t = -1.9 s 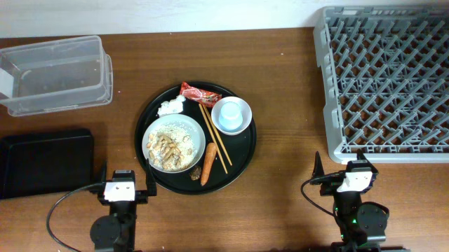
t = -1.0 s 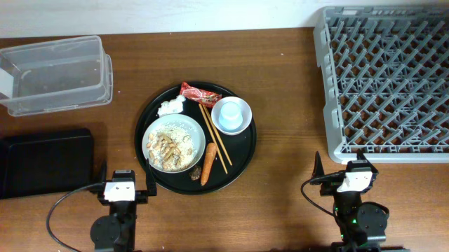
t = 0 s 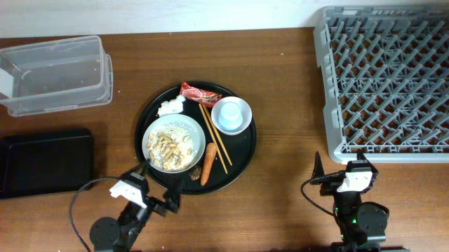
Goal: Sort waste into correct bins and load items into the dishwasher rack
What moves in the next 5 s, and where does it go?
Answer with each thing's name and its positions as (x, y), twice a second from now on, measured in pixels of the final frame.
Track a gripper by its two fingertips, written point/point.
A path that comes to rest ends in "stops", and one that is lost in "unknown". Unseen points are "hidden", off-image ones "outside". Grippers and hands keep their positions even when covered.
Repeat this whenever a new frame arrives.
robot's left gripper: (149, 160)/(180, 172) (163, 162)/(189, 181) (158, 144)/(187, 144) (175, 135)/(209, 140) (170, 140)/(202, 146) (176, 144)/(200, 150) (184, 145)/(207, 152) (181, 146)/(204, 153) (183, 150)/(206, 157) (189, 150)/(205, 154) (192, 149)/(205, 153)

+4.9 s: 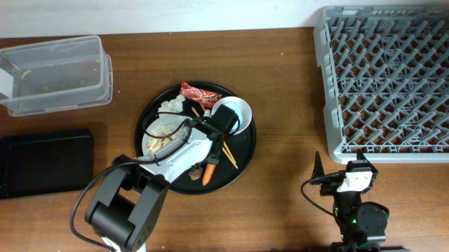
large white plate: (173, 143) (173, 143) (173, 143) (171, 143) (163, 137) (143, 126) (95, 124) (69, 133) (43, 141) (38, 139) (37, 140)
rice and food scraps: (170, 147) (170, 147) (170, 147) (168, 146) (159, 140) (139, 129) (91, 128) (69, 141) (47, 153) (41, 166) (44, 170)
robot's left gripper: (192, 149)/(205, 153) (196, 145)/(208, 148) (196, 146)/(206, 149) (202, 147)/(202, 147) (194, 143)/(194, 143) (183, 132)/(183, 132) (129, 115)/(129, 115) (90, 109)/(90, 109) (60, 114)/(60, 114) (40, 115)/(40, 115) (23, 119)/(23, 119)

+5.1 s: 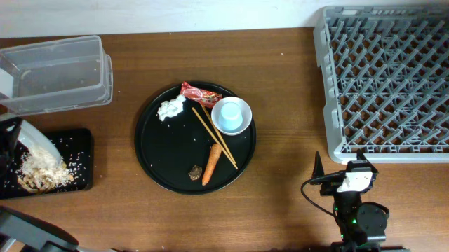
large white plate: (37, 141) (38, 140) (40, 138) (42, 134) (58, 135) (113, 130) (161, 139) (166, 143) (170, 144) stops
robot's left gripper: (21, 119)/(21, 119) (26, 123)/(26, 123) (21, 124)/(21, 124) (24, 120)/(24, 120) (36, 113)/(36, 113) (122, 103)/(122, 103) (193, 127)/(193, 127) (198, 139)/(198, 139) (192, 142)/(199, 142) (206, 148)/(226, 149) (206, 158)/(218, 160)

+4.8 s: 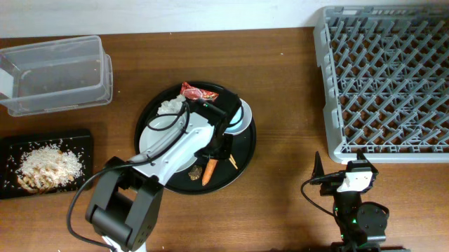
orange carrot: (211, 165) (212, 157) (213, 149) (198, 127) (114, 95) (56, 129) (44, 162) (46, 164) hidden hidden hidden
robot's left gripper: (208, 155)/(220, 156) (205, 162)/(217, 164) (212, 166)/(218, 168) (203, 120)/(210, 120) (107, 75)/(113, 72) (41, 135)/(45, 129) (40, 166)/(43, 160) (43, 168)/(45, 162) (45, 172)/(49, 161) (70, 130)/(75, 120) (144, 149)/(172, 131)

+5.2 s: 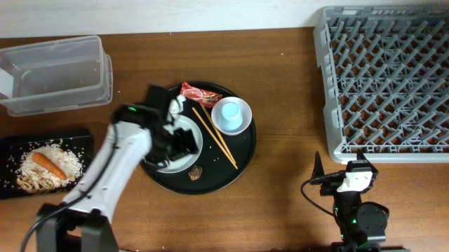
small brown food lump: (196, 173) (196, 173) (196, 173) (196, 173) (196, 173) (196, 173) (195, 167) (189, 154) (188, 156) stops
robot's left gripper: (167, 166)/(196, 153) (181, 179)/(205, 168) (182, 180)/(203, 167) (184, 179)/(205, 167) (186, 178)/(205, 168) (189, 174)/(202, 168) (189, 167)/(202, 162) (143, 143)/(155, 134) (170, 148)/(190, 137) (182, 161)/(200, 150) (180, 162)/(197, 150)

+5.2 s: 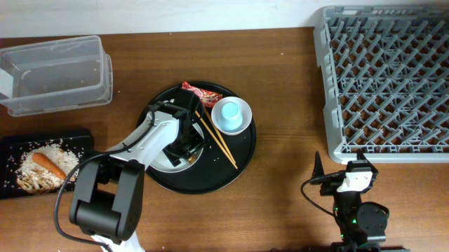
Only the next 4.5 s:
small brown food lump: (190, 157) (192, 157) (187, 157) (187, 158) (188, 158) (188, 159) (189, 160) (178, 148) (110, 121) (72, 137)
robot's left gripper: (181, 162)/(197, 150) (185, 160)/(195, 152) (176, 153)/(182, 148) (183, 160)/(199, 149) (186, 160)/(201, 149) (182, 162)/(195, 153) (186, 160)/(191, 156) (176, 149)/(180, 146) (114, 108)/(117, 104) (61, 137)/(64, 133)

